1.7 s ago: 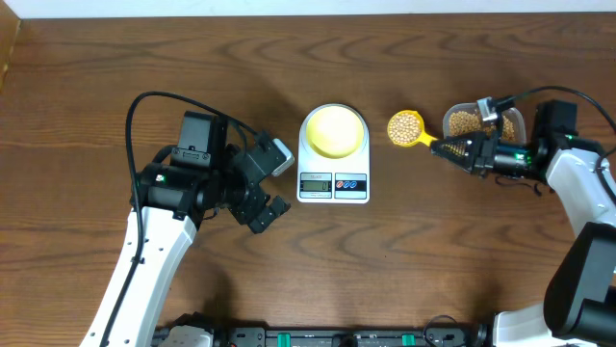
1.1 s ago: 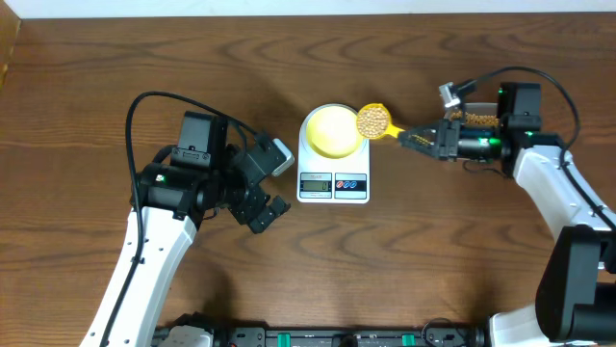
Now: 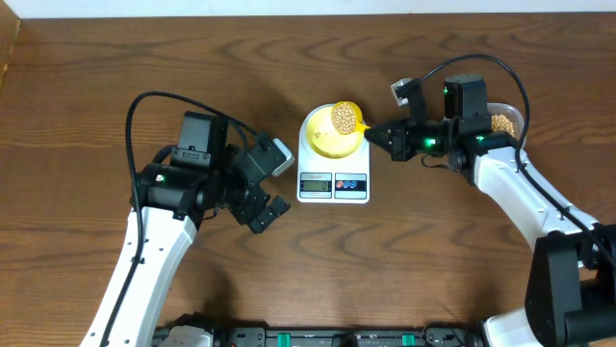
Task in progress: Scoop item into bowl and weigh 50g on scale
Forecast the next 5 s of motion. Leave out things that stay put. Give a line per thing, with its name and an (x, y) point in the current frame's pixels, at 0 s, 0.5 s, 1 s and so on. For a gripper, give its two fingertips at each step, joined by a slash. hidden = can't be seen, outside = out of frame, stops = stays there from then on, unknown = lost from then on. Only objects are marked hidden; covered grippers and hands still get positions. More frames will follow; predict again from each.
yellow scoop: (352, 120) (350, 120) (345, 121) (345, 121) (344, 122) (362, 112) (391, 97) (430, 89) (507, 107) hidden hidden
robot's right gripper: (366, 133)/(366, 133) (367, 132)/(367, 132) (359, 135)/(359, 135) (360, 135)/(360, 135) (356, 137)/(356, 137) (358, 132)/(358, 132) (364, 124)/(364, 124) (446, 115)/(446, 115) (511, 128)/(511, 128) (501, 126)/(501, 126) (501, 129)/(501, 129)

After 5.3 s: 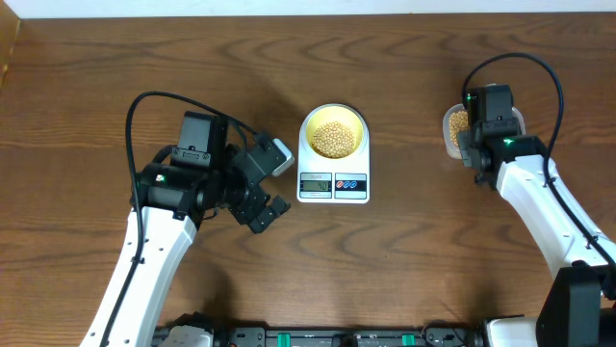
yellow scoop: hidden hidden hidden hidden (479, 126) (485, 137) (500, 138) (502, 134) (502, 128) (476, 122) (434, 117)
robot's right gripper: (492, 136)/(492, 136) (502, 137)/(502, 137) (496, 138)/(496, 138) (476, 137)/(476, 137) (475, 138)/(475, 138) (488, 152)/(488, 152) (506, 152)/(506, 152) (512, 147)/(512, 147) (513, 143)/(513, 143) (489, 138)/(489, 138) (439, 121)/(439, 121)

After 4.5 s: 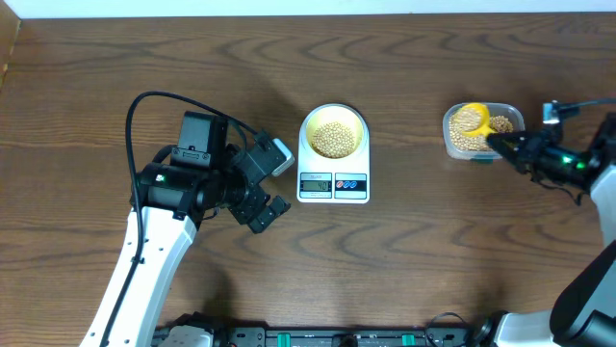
yellow scoop: (476, 122) (434, 117) (392, 112) (373, 112) (360, 114) (349, 115) (348, 115) (349, 115) (349, 115) (355, 112) (368, 105)
robot's right gripper: (489, 138)/(489, 138) (439, 121)/(439, 121) (402, 123)/(402, 123) (377, 129)/(377, 129) (362, 130)/(362, 130) (361, 131)/(361, 131) (362, 129)/(362, 129) (363, 129)/(363, 129) (363, 129)/(363, 129) (360, 130)/(360, 130) (377, 122)/(377, 122)

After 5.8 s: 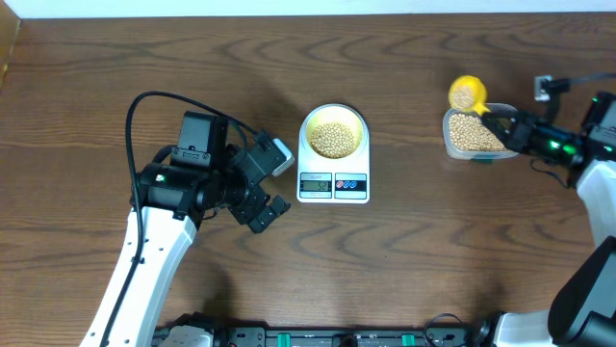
yellow scoop: (472, 98) (497, 123) (515, 112) hidden hidden (342, 120) (342, 124) (336, 130) (335, 131) (340, 129) (345, 128)
robot's right gripper: (484, 117)/(484, 117) (503, 138)/(503, 138) (522, 127)/(522, 127) (511, 122)/(511, 122) (455, 103)/(455, 103) (368, 129)/(368, 129) (356, 141)/(356, 141) (351, 143)/(351, 143) (345, 151)/(345, 151) (350, 146)/(350, 146) (359, 140)/(359, 140)

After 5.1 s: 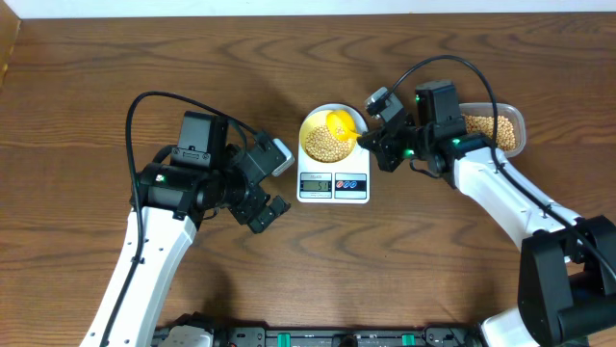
yellow bowl: (327, 136) (331, 129) (334, 125) (334, 125) (333, 126) (333, 127) (332, 128) (332, 127) (331, 129) stops

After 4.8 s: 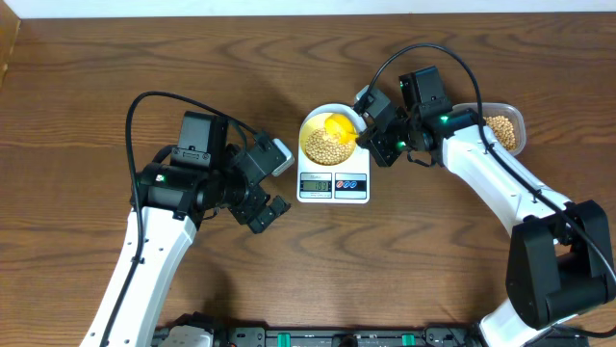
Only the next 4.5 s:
yellow scoop: (345, 130) (353, 118) (343, 123) (343, 116) (343, 115) (346, 115) (385, 109) (449, 112) (487, 123) (489, 114)
yellow bowl: (327, 139) (338, 125) stops
robot's right gripper: (359, 141)/(359, 141) (366, 129)/(366, 129) (355, 137)/(355, 137) (353, 131)/(353, 131) (360, 125)/(360, 125) (360, 127)/(360, 127) (392, 112)/(392, 112) (471, 129)/(471, 129) (497, 143)/(497, 143) (492, 132)/(492, 132)

